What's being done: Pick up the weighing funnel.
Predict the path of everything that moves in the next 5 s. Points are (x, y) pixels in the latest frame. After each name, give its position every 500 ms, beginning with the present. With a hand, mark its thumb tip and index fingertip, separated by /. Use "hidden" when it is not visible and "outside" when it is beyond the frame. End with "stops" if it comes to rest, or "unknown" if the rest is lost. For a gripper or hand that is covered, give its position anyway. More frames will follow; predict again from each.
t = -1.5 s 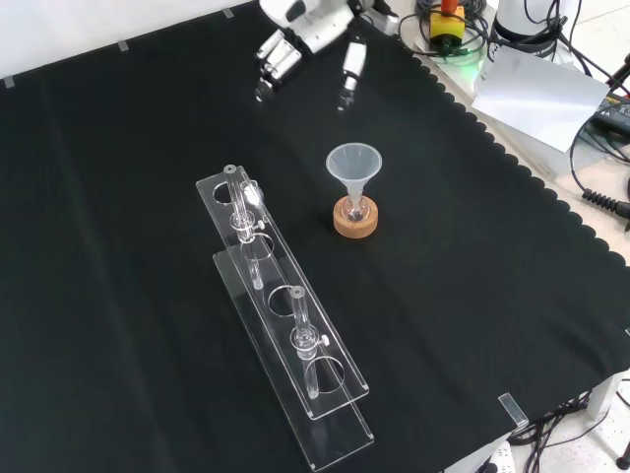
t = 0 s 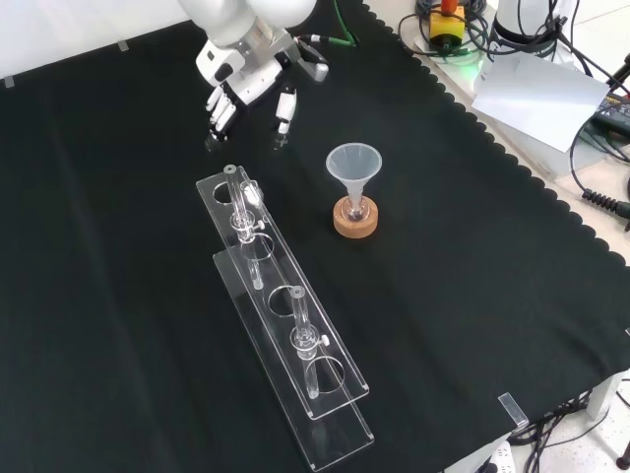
white robot hand: (277, 147)/(210, 148) (278, 159)/(213, 161) (279, 170)/(217, 175) (281, 182)/(220, 188) (280, 185)/(222, 191) (280, 188)/(223, 193) (279, 189)/(223, 194) (276, 190)/(225, 194) (274, 190)/(227, 194) stops

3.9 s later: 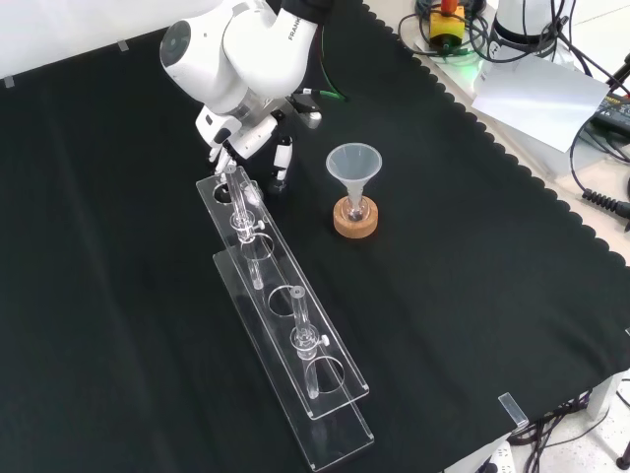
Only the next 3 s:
small glass weighing funnel: (254, 197) (255, 196) (255, 196) (256, 195) (241, 158) (238, 126) (247, 111)
white robot hand: (275, 190)/(226, 194) (273, 190)/(228, 192) (271, 190)/(229, 191) (270, 189)/(230, 189) (257, 151)/(217, 150) (256, 119)/(215, 117) (267, 104)/(223, 102)

